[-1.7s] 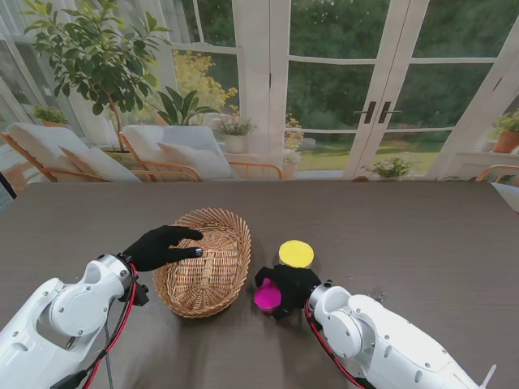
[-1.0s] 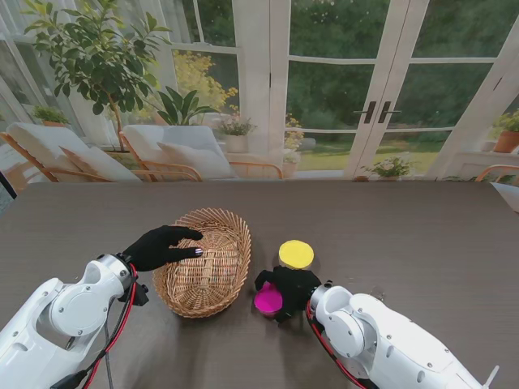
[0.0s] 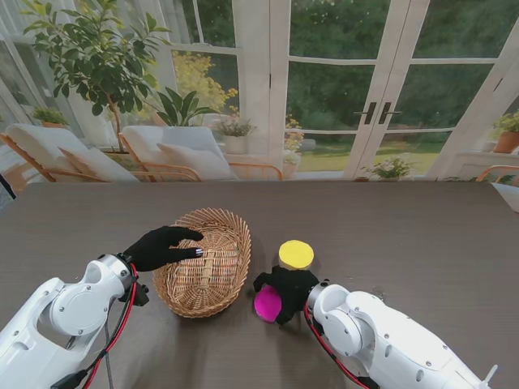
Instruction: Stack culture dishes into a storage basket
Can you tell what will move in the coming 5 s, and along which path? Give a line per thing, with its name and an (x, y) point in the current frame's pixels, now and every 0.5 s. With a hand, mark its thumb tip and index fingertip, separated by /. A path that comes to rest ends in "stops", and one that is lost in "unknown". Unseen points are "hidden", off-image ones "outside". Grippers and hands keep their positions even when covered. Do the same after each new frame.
pink-lidded culture dish: (269, 304) (270, 305) (270, 306) (267, 305) (267, 304) (268, 304) (272, 304) (277, 297) (283, 269) (293, 247) (293, 247)
right robot hand: (277, 323)/(256, 291) (280, 327)/(257, 290) (278, 328)/(257, 292) (276, 325)/(255, 289) (275, 323)/(255, 289) (275, 323)/(257, 288) (279, 324)/(261, 289) (282, 317)/(267, 280) (285, 290)/(275, 252) (293, 266)/(286, 231) (292, 264)/(286, 231)

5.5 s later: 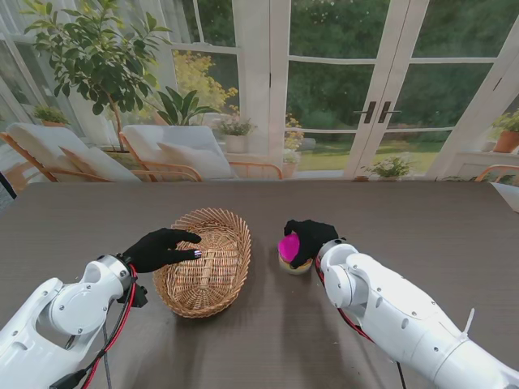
right robot hand: (293, 266)/(286, 234) (294, 267)/(287, 235) (294, 267)/(287, 237) (290, 265)/(286, 235) (286, 270)/(279, 236) (285, 273)/(276, 238) (283, 276)/(275, 241) (284, 281)/(274, 245) stops

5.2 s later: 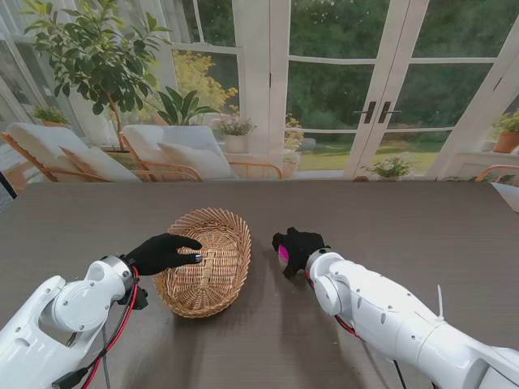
pink-lidded culture dish: (294, 252) (293, 252) (292, 251) (292, 250) (293, 249) (294, 249) (297, 250) (298, 251) (288, 240) (272, 224) (240, 225)
yellow-lidded culture dish: (294, 259) (294, 259) (294, 258) (294, 258) (295, 257) (296, 257) (299, 259) (299, 262) (291, 252) (274, 234) (243, 236)
left robot hand: (201, 258)/(201, 246) (200, 258)/(201, 246) (199, 258)/(200, 246) (198, 258)/(199, 246) (197, 257)/(198, 246) (196, 257)/(196, 246) (194, 256)/(194, 246) (193, 256)/(193, 245) (190, 255)/(190, 243) (184, 253)/(184, 241) (180, 251)/(180, 239)
right robot hand: (286, 276)/(276, 249) (288, 276)/(276, 250) (288, 274)/(275, 250) (288, 272)/(275, 250) (290, 272)/(277, 250) (291, 273)/(278, 250) (293, 275)/(280, 252) (292, 276)/(281, 254) (282, 267)/(272, 243) (267, 251)/(256, 227) (235, 253)/(223, 228)

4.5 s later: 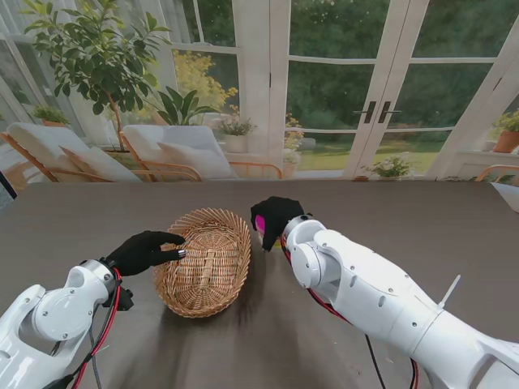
pink-lidded culture dish: (271, 223) (238, 225) (217, 239) (211, 249) (206, 255) (203, 257) stops
yellow-lidded culture dish: (273, 233) (241, 237) (220, 250) (213, 259) (209, 264) stops
left robot hand: (184, 253)/(184, 241) (180, 251)/(179, 239) (175, 251)/(174, 238) stops
right robot hand: (266, 250)/(255, 226) (234, 253)/(221, 229) (213, 266)/(200, 241) (207, 275)/(195, 251) (203, 281)/(190, 257) (200, 282)/(186, 258) (200, 281)/(184, 257) (199, 280)/(183, 256) (198, 280)/(182, 255) stops

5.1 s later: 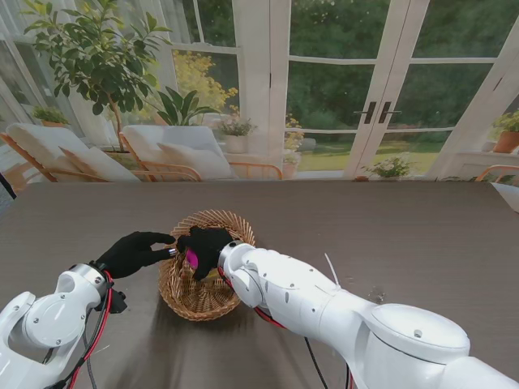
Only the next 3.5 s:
left robot hand: (175, 252)/(174, 240) (176, 252)/(175, 240) (176, 252)/(175, 240) (175, 251)/(175, 238) (177, 248)/(178, 234) (179, 240)/(182, 223) (180, 235)/(185, 217) (180, 233)/(186, 214)
right robot hand: (196, 280)/(180, 251) (192, 274)/(176, 244) (189, 262)/(177, 232) (202, 235)/(200, 208) (226, 220)/(226, 194) (256, 220)/(255, 195) (288, 225)/(283, 205) (296, 232)/(291, 211)

